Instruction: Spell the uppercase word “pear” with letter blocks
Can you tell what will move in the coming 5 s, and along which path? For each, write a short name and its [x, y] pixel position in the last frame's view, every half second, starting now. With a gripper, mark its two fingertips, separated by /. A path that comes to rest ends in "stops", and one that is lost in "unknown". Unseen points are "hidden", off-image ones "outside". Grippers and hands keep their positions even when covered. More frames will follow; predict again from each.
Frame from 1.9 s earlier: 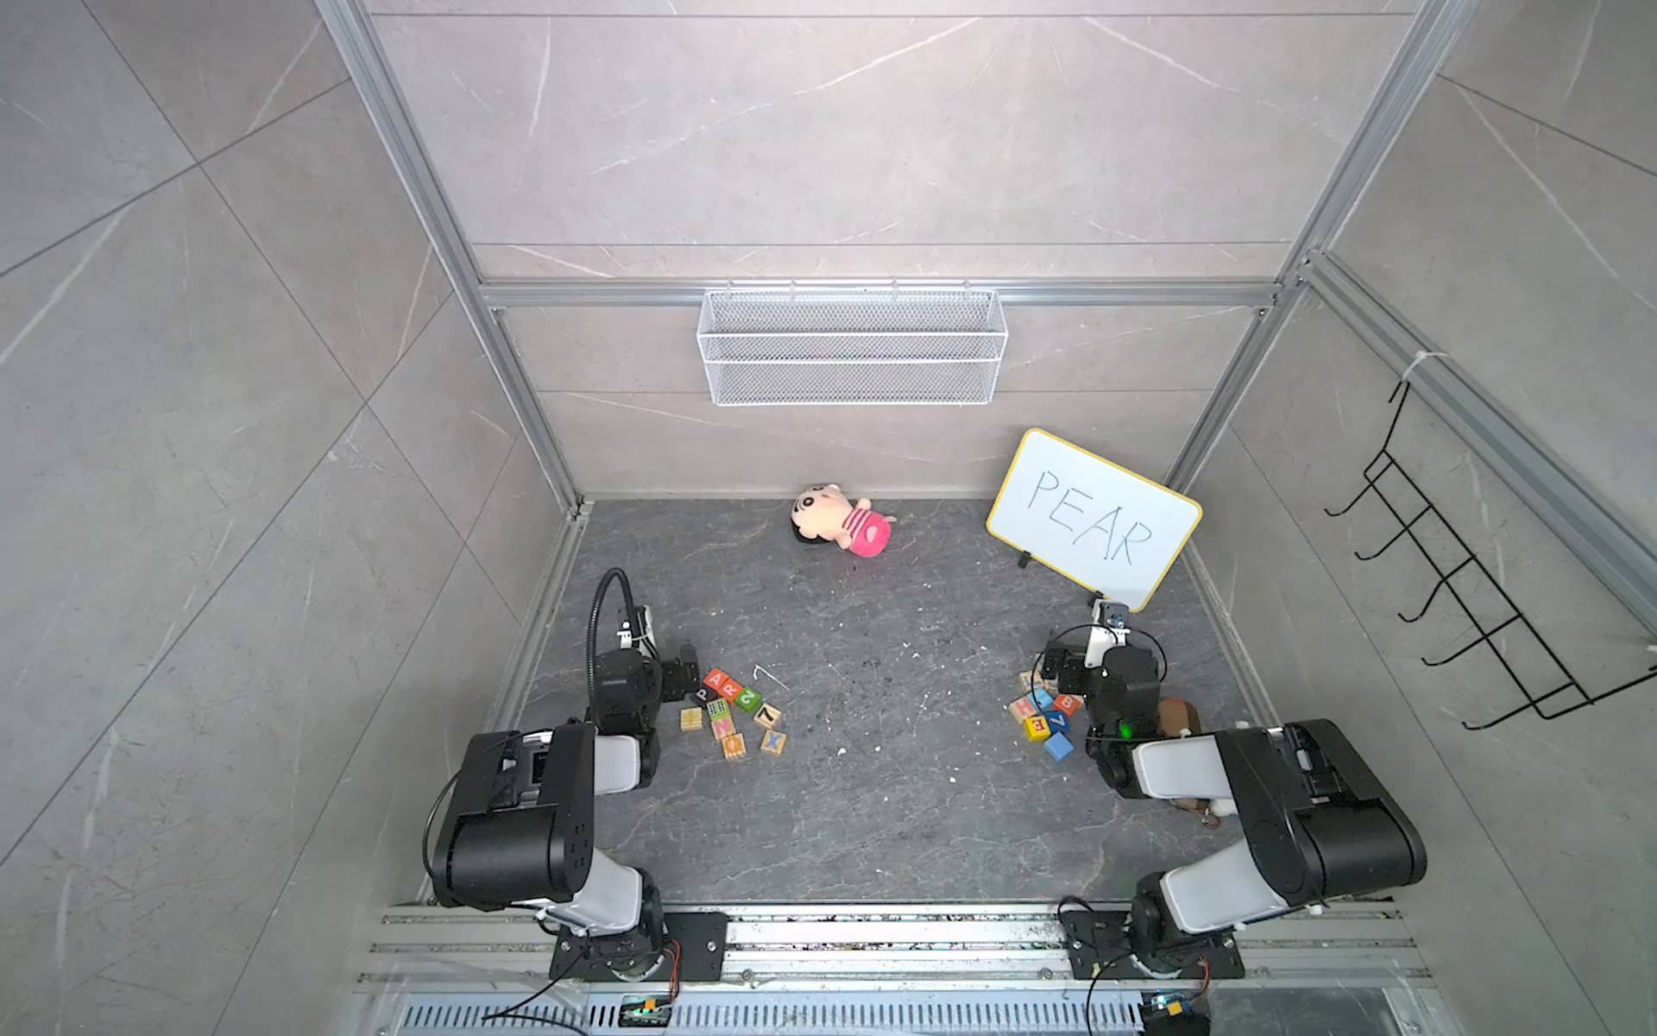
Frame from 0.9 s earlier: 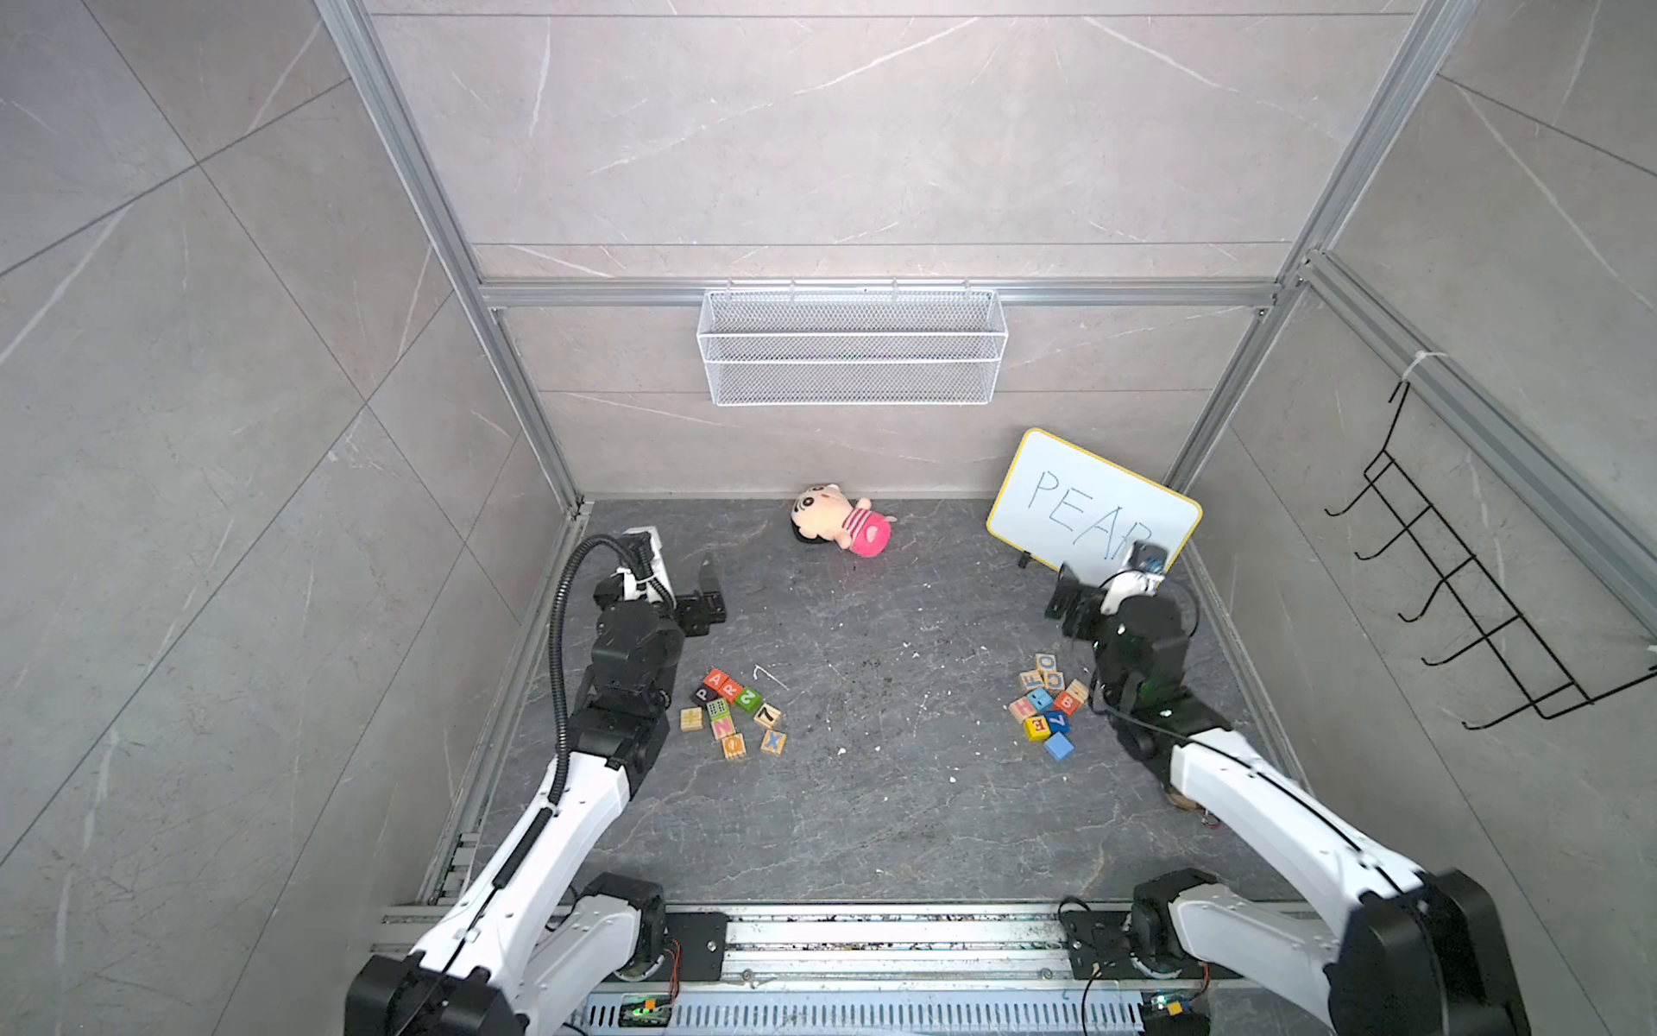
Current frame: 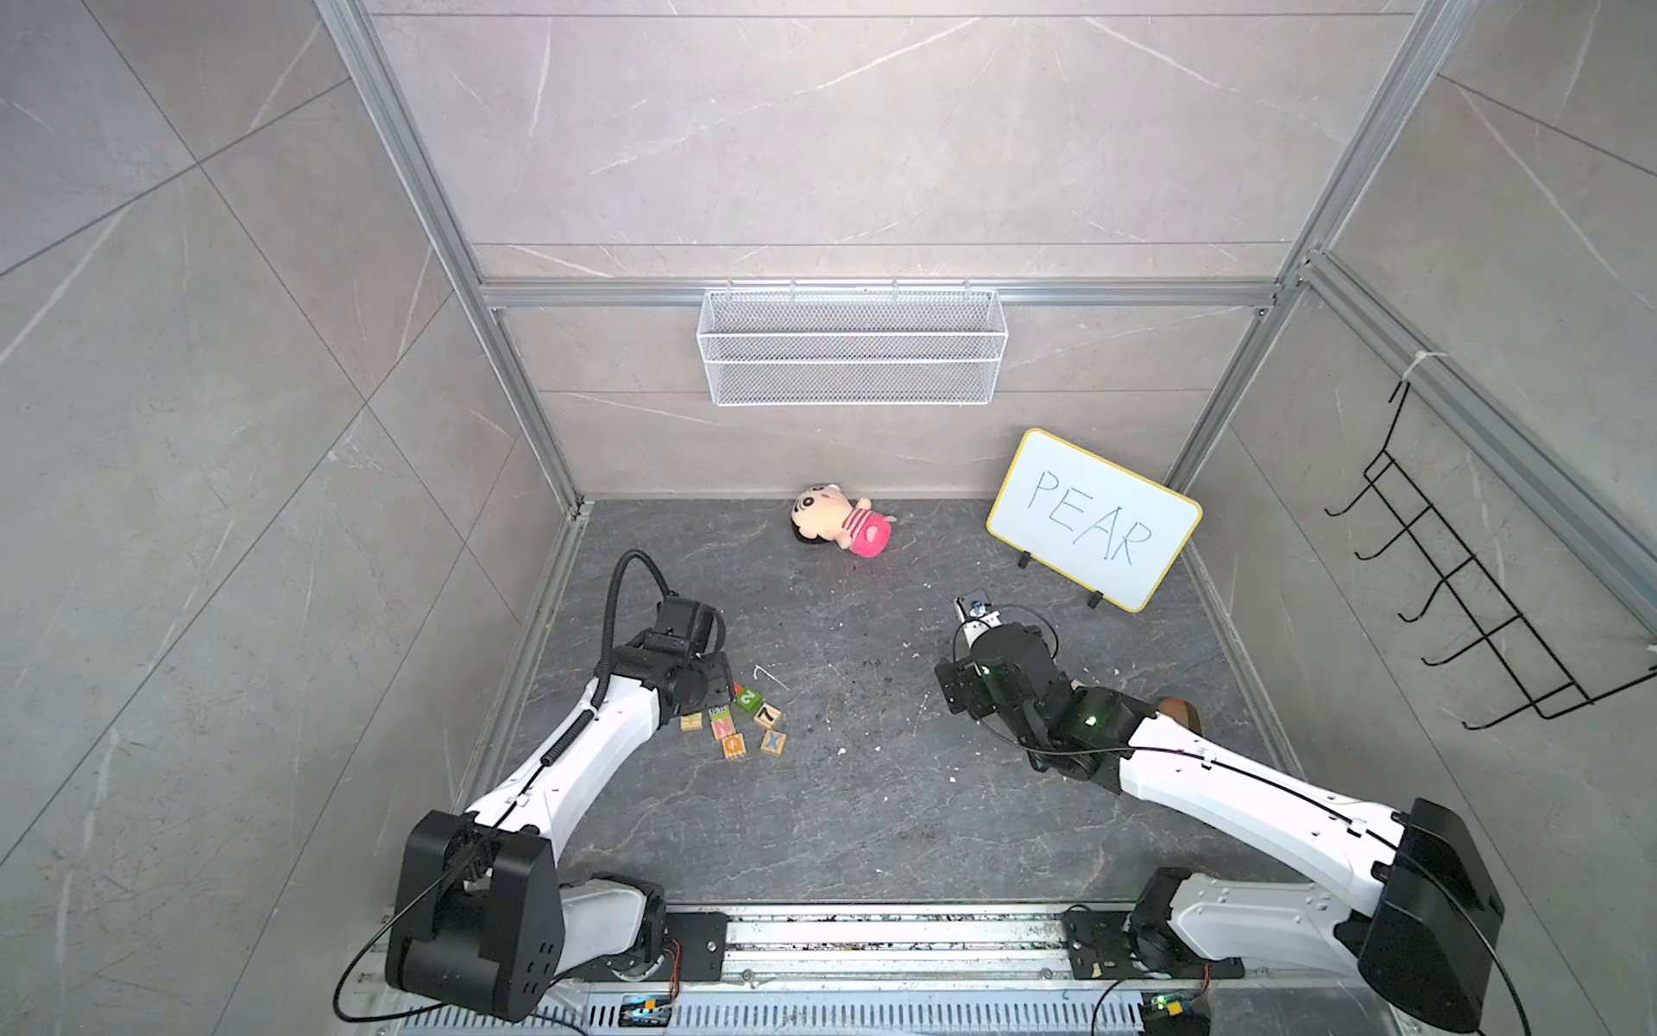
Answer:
robot's right gripper: [945, 660]/[1006, 633] [848, 704]/[896, 651] [774, 718]/[813, 667] [773, 720]/[813, 670] [781, 725]/[821, 675] stops

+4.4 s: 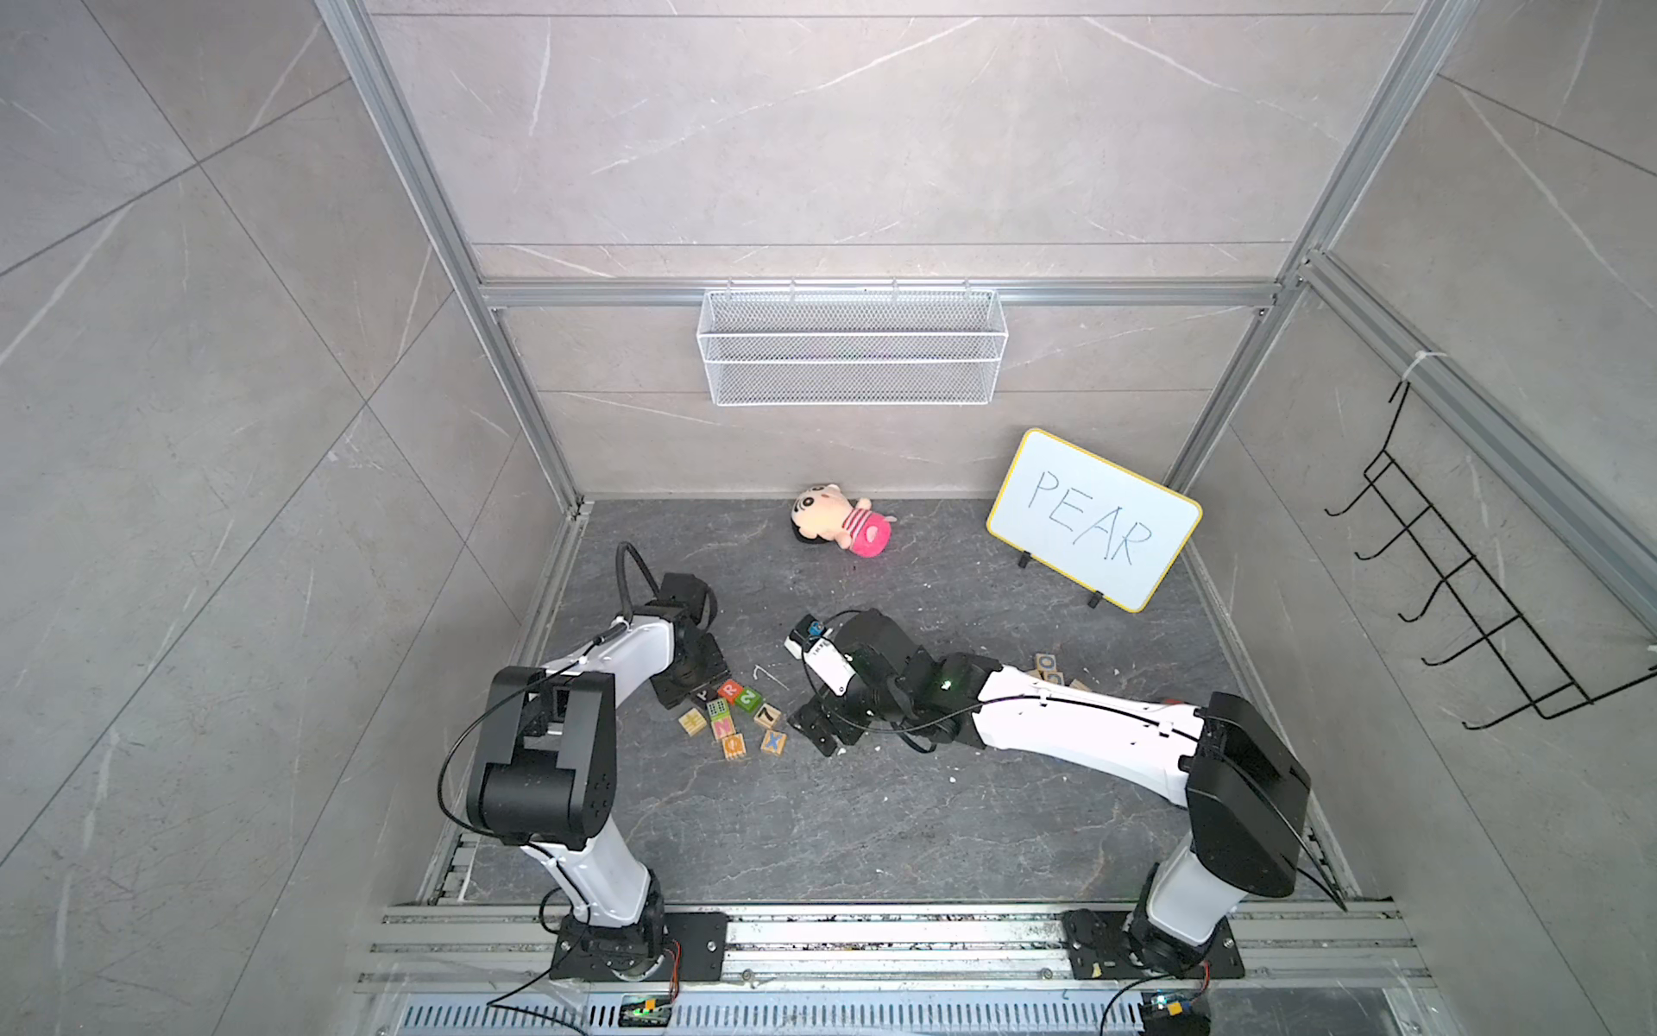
black letter P block: [704, 697] hidden hidden hidden hidden hidden hidden hidden hidden [829, 643] [826, 646]
robot's left gripper: [684, 696]/[716, 678] [679, 706]/[713, 687] [684, 705]/[714, 689] [689, 701]/[713, 689] [691, 698]/[710, 689] [694, 677]/[713, 672] [725, 624]/[744, 621] [799, 609]/[818, 608] [826, 627]/[843, 626] [819, 634]/[837, 634] [817, 639]/[834, 638]
robot's right gripper: [791, 722]/[833, 672] [792, 722]/[833, 672] [793, 723]/[834, 673] [793, 723]/[834, 673] [789, 718]/[831, 668] [782, 709]/[827, 663] [806, 668]/[857, 639] [869, 647]/[927, 633] [892, 650]/[949, 640] stops

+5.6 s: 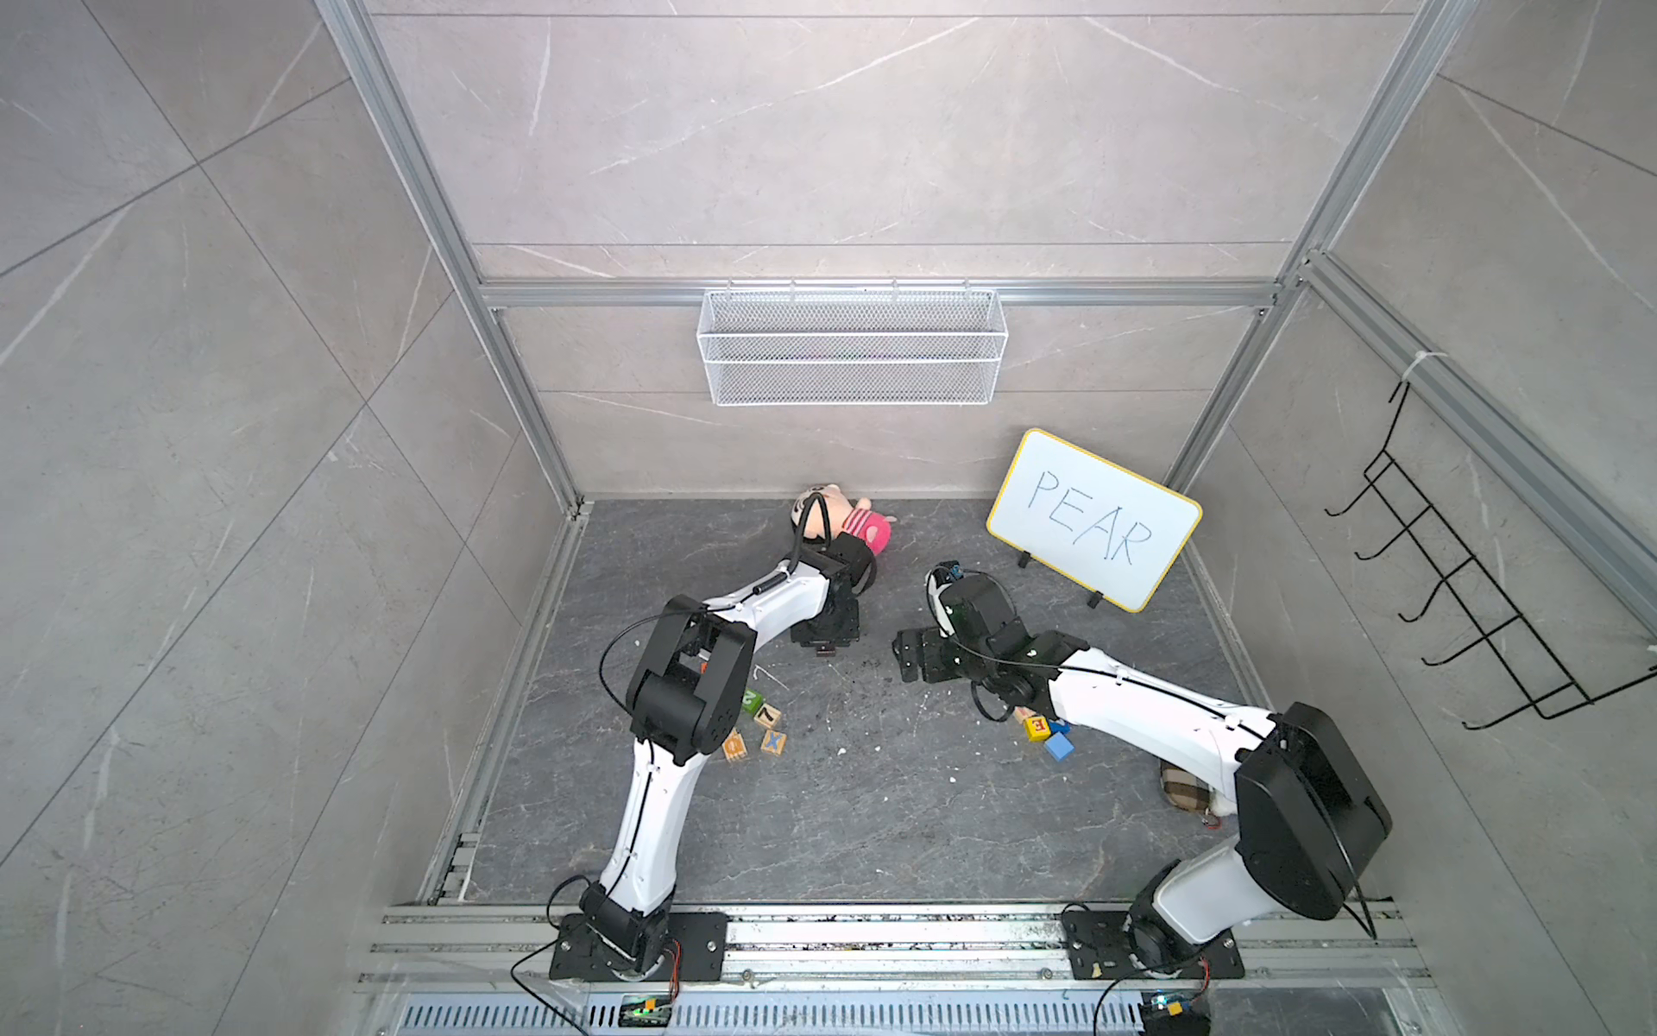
robot's left gripper: [817, 640]/[835, 640] [814, 640]/[838, 640] [814, 641]/[839, 640] [814, 629]/[842, 628] [809, 602]/[842, 603] [794, 623]/[831, 627] [856, 624]/[898, 650] [909, 641]/[949, 682] [919, 653]/[958, 695] [933, 656]/[973, 704] [938, 656]/[977, 703]
robot's right gripper: [894, 647]/[952, 637] [894, 647]/[952, 637] [894, 648]/[952, 638] [894, 647]/[951, 637] [898, 641]/[957, 632] [899, 639]/[955, 628] [923, 630]/[981, 621] [992, 638]/[1049, 650] [1008, 678]/[1060, 690] [1016, 719]/[1065, 727] [1016, 729]/[1059, 734]

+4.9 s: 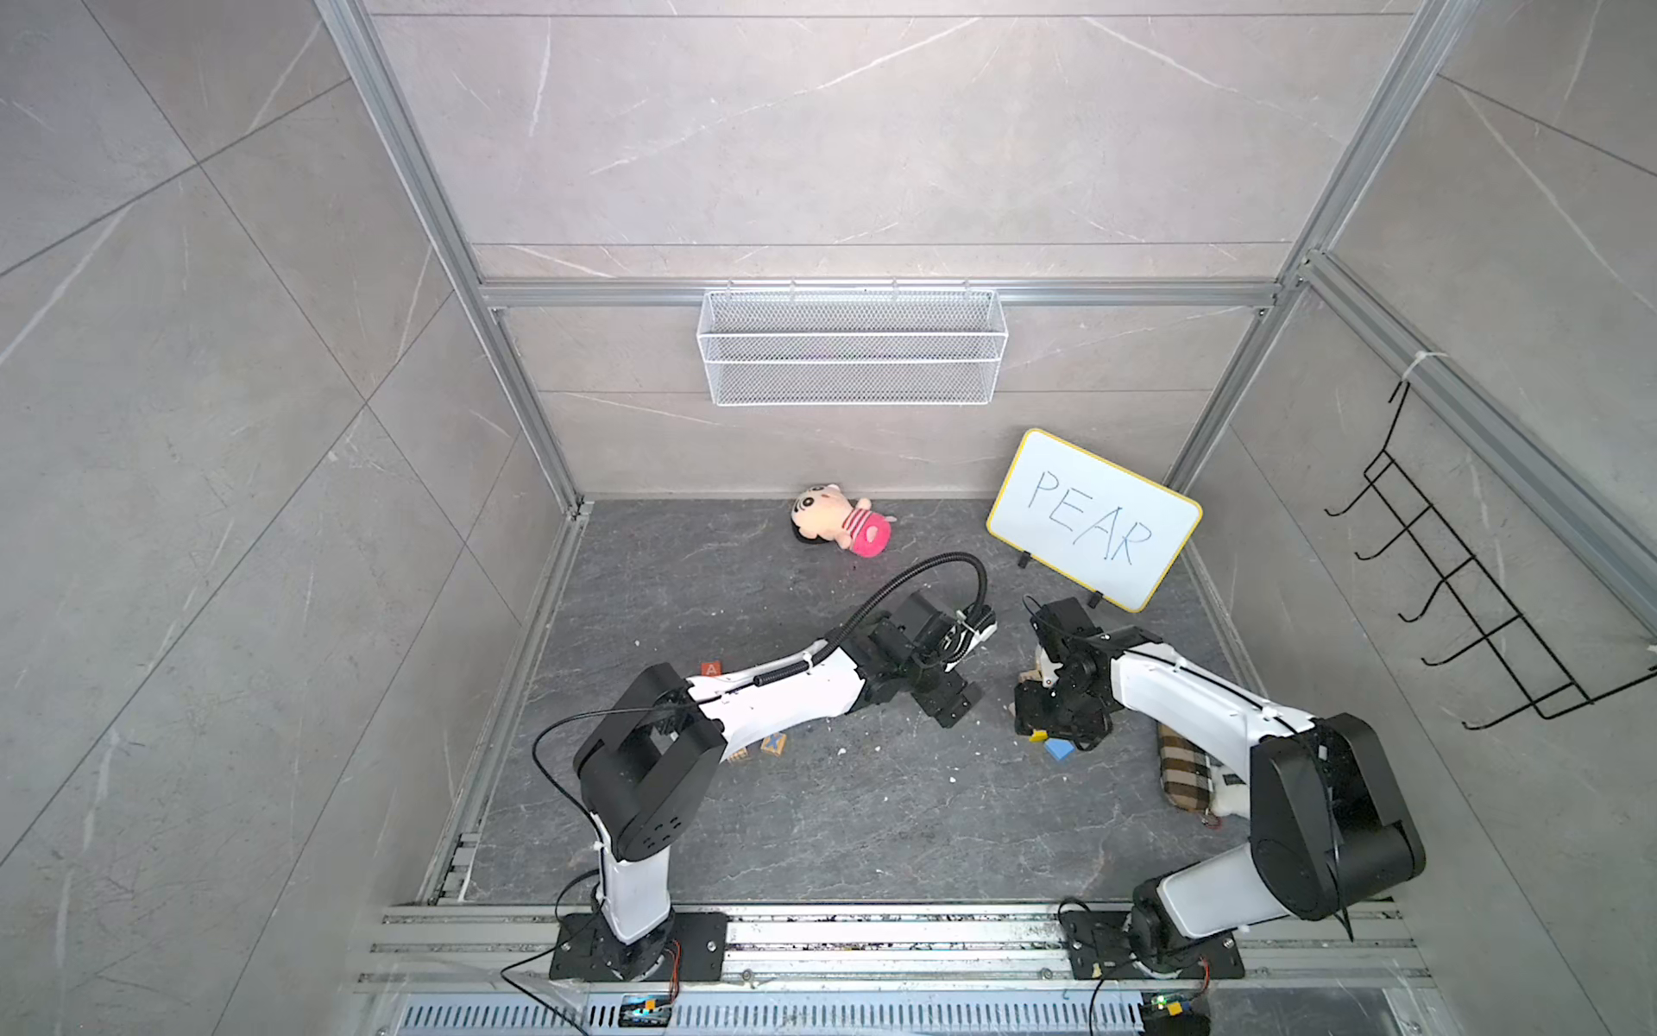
robot's left gripper: [939, 654]/[979, 701] [935, 658]/[975, 705] [935, 659]/[974, 706] [936, 660]/[975, 708] [936, 661]/[976, 709] [939, 663]/[979, 714] [935, 664]/[974, 719] [886, 615]/[929, 660] [826, 623]/[874, 653] [817, 626]/[867, 652] [810, 630]/[860, 654]
robot's right gripper: [1017, 729]/[1061, 734] [1011, 725]/[1052, 729] [1015, 723]/[1050, 725] [1017, 730]/[1047, 731] [1021, 730]/[1042, 731] [1022, 726]/[1041, 727] [1012, 688]/[1032, 690] [940, 620]/[959, 618] [896, 613]/[914, 608] [872, 639]/[889, 634] [854, 645]/[871, 639]

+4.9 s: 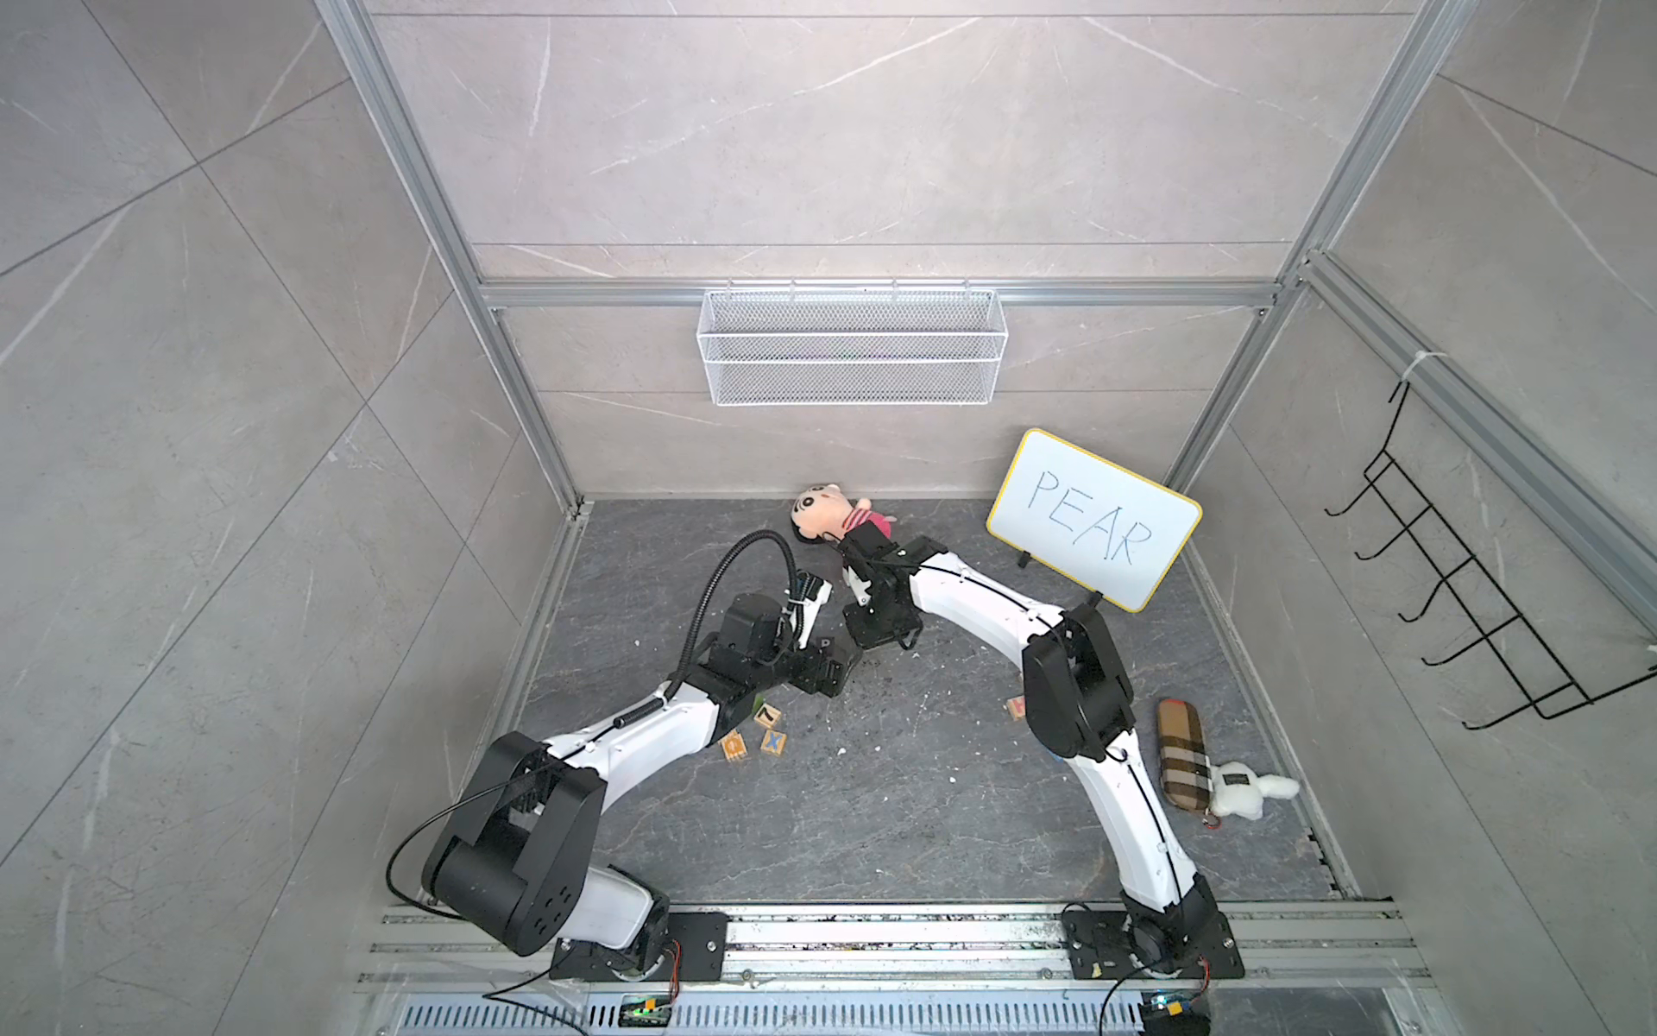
robot's right gripper: [860, 643]/[876, 637] [847, 649]/[864, 642] [842, 657]/[882, 641] [853, 662]/[895, 644] [883, 644]/[926, 627] [870, 651]/[915, 637] [849, 645]/[896, 633] [854, 648]/[901, 635] [874, 657]/[921, 644] [890, 645]/[937, 634] [856, 621]/[904, 609]

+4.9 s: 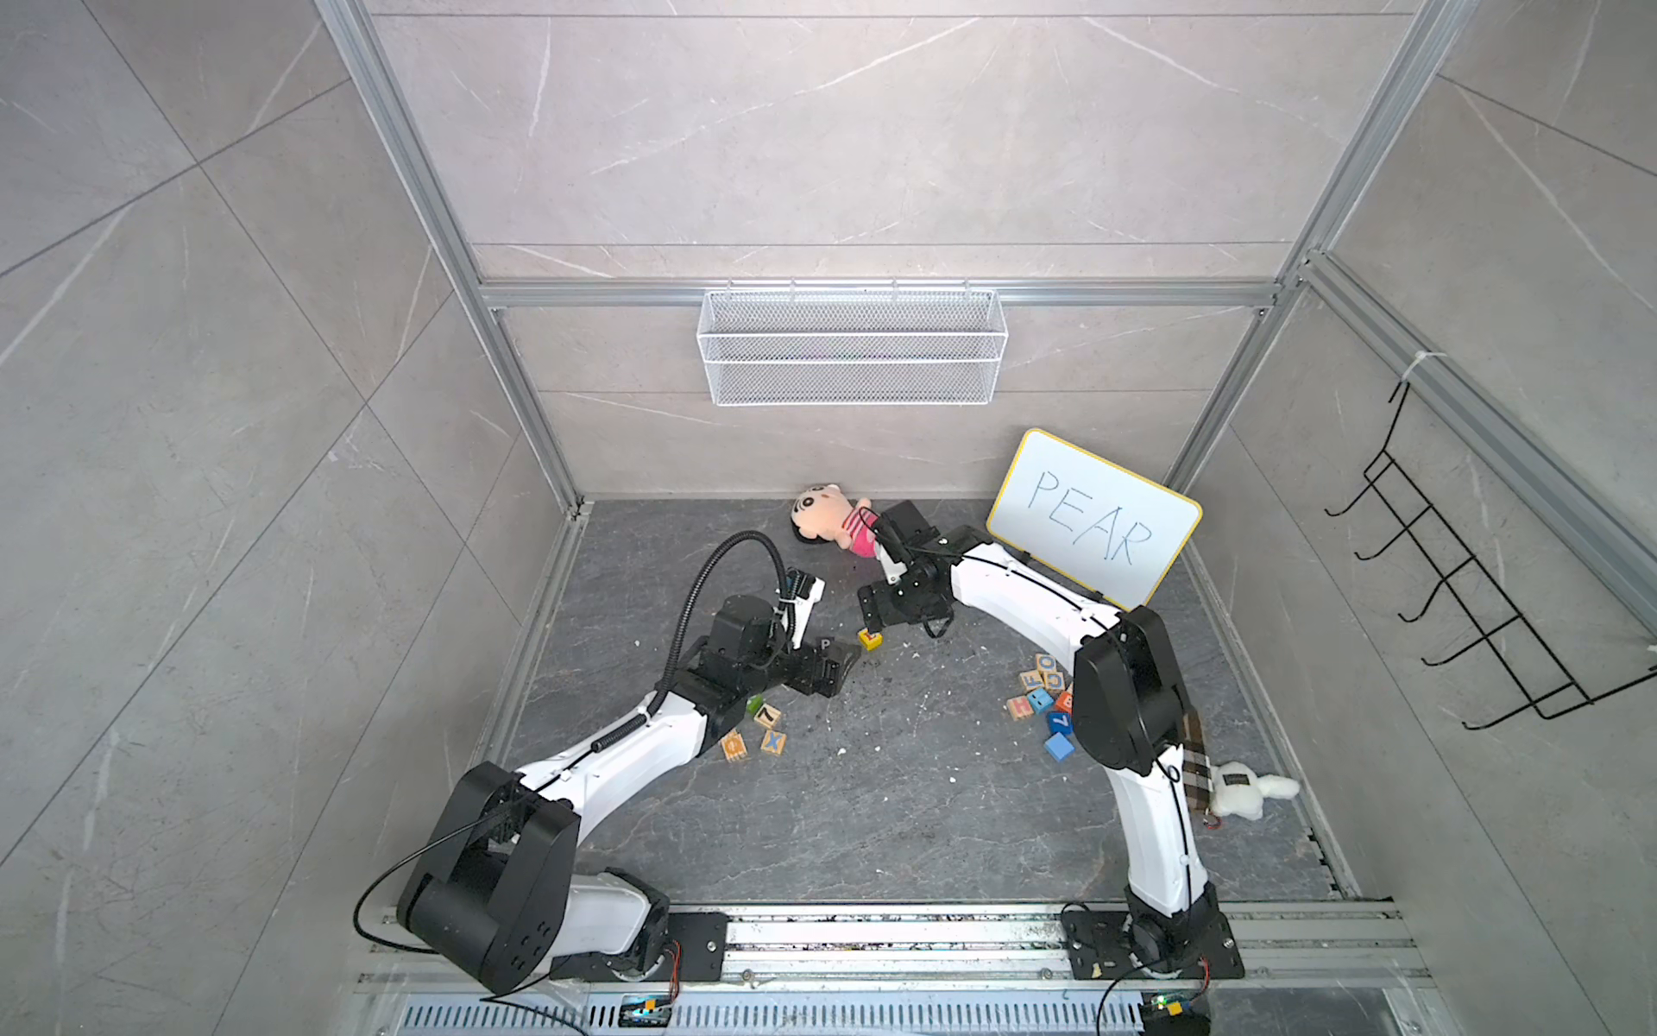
robot's right gripper: [867, 622]/[916, 611] [849, 640]/[890, 625] [859, 642]/[882, 632] [856, 647]/[872, 643] [853, 646]/[870, 644] [854, 646]/[871, 644] [854, 646]/[873, 644] [851, 648]/[873, 646] [846, 649]/[882, 646] [844, 634]/[883, 631] [856, 618]/[912, 611]

